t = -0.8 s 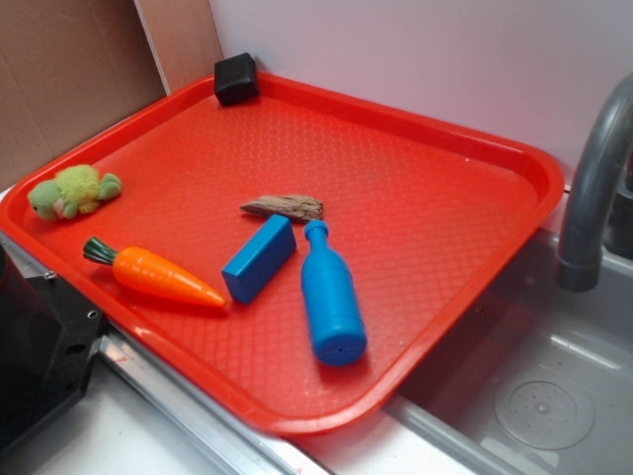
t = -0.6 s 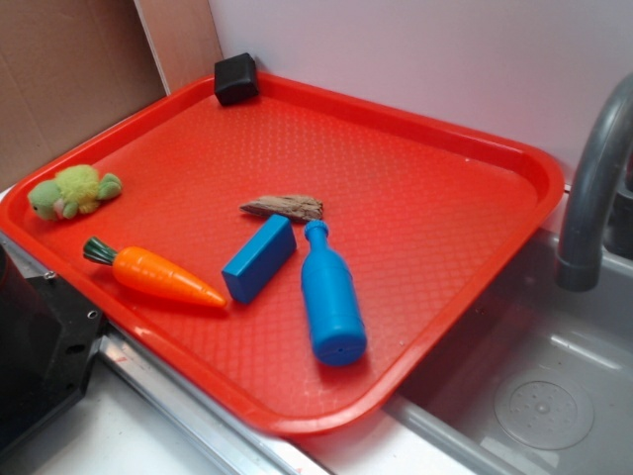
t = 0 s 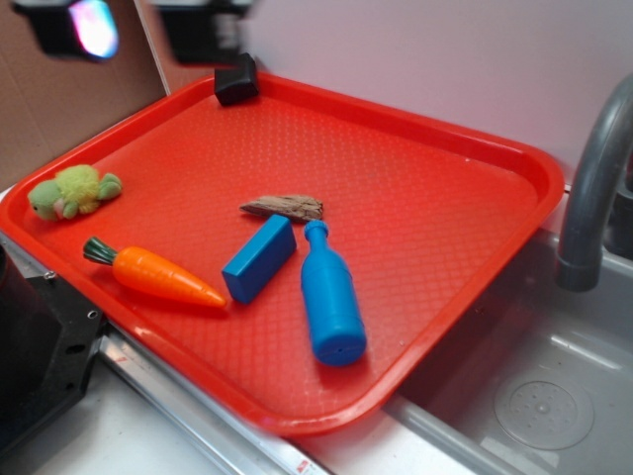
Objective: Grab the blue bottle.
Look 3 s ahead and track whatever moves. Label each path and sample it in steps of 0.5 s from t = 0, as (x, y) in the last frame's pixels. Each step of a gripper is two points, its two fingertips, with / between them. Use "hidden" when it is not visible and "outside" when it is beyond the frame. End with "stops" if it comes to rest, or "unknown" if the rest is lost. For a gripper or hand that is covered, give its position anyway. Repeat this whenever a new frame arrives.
blue bottle: (330, 297) (330, 297) (330, 297) (330, 297) (336, 299) (329, 278) (211, 100)
robot's right gripper: (114, 68)/(210, 72) (151, 94)/(257, 94) (209, 161)/(310, 158) (298, 253)/(393, 261) (303, 327)/(395, 332) (312, 329)/(382, 346) (199, 125)/(262, 133)

